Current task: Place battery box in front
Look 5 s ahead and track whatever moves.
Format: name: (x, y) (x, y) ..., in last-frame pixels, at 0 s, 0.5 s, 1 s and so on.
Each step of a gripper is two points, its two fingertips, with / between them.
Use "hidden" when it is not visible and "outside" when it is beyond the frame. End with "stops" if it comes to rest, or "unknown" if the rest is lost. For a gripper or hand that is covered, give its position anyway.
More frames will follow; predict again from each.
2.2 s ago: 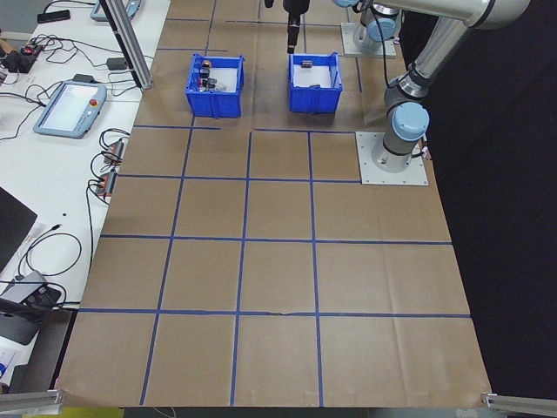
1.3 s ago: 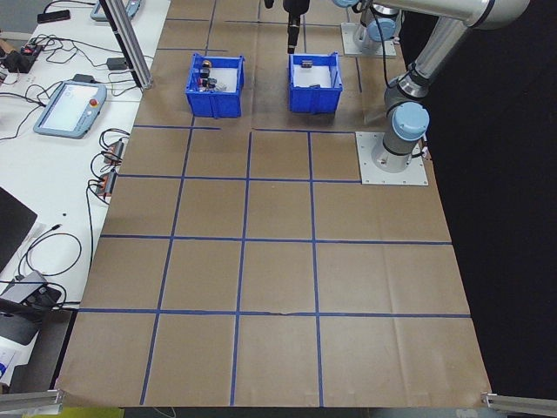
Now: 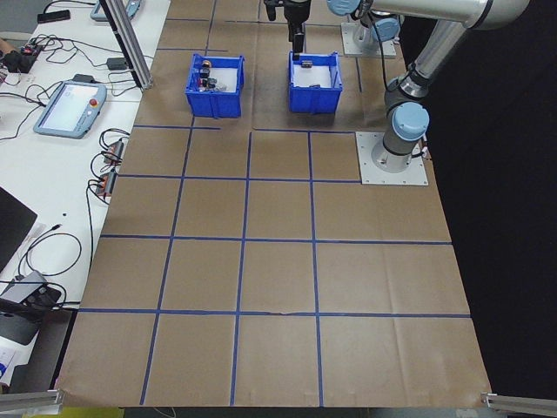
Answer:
blue bin with colored buttons: (215, 85) (215, 85) (215, 85) (215, 85) (215, 85) (215, 85) (214, 81) (211, 72) (211, 47) (213, 20) (231, 12)
blue bin with black batteries: (314, 83) (314, 83) (314, 83) (314, 83) (314, 83) (314, 83) (314, 82) (313, 82) (305, 82) (293, 83) (261, 81)
left gripper: outside outside (230, 37)/(254, 40) (229, 50)/(253, 53) (227, 69)/(251, 71) (230, 78)/(250, 79) (232, 75)/(247, 76) (233, 62)/(241, 63) (234, 37)/(240, 38) (235, 11)/(240, 12) outside
right gripper: (296, 59)/(298, 51) (303, 57)/(315, 54) (310, 54)/(332, 56) (319, 61)/(344, 64) (329, 72)/(352, 75) (329, 76)/(350, 78) (329, 79)/(346, 80) (331, 79)/(339, 80) (325, 81)/(331, 82) (316, 83)/(321, 84) (284, 82)/(290, 82)

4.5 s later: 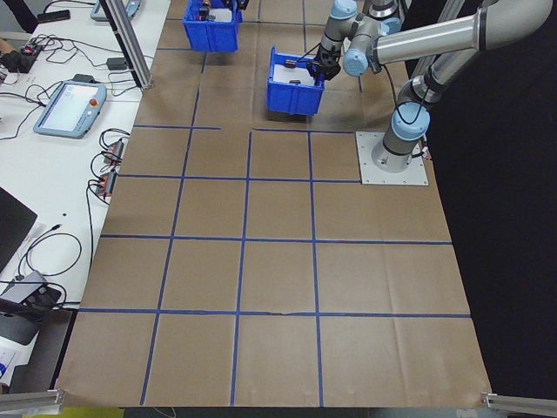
blue bin with colored buttons: (212, 21) (230, 13) (247, 4) (260, 2) (271, 2) (281, 3) (284, 10) (287, 18) (289, 32) (290, 48) (291, 61)
blue bin with black batteries: (295, 83) (263, 81) (232, 79) (218, 77) (212, 76) stops
left gripper: (235, 11)/(240, 12) outside outside outside outside outside outside outside outside outside (311, 51)/(317, 51)
right gripper: (318, 83)/(323, 84) (286, 82)/(292, 82) (254, 80)/(260, 81) (239, 78)/(246, 79) (232, 74)/(238, 75) (225, 71)/(232, 72) (221, 67)/(236, 69) (218, 63)/(240, 66) (234, 61)/(252, 60) (257, 59)/(265, 53) (273, 58)/(276, 50)

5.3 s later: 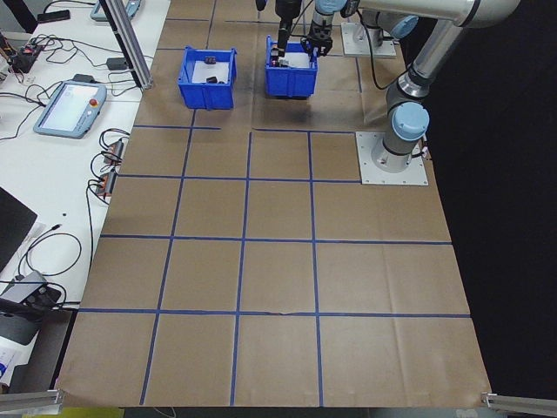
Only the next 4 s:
left gripper: (312, 57)/(318, 57) (304, 51)/(315, 52) (296, 45)/(313, 47) (290, 40)/(311, 42) outside outside outside outside outside

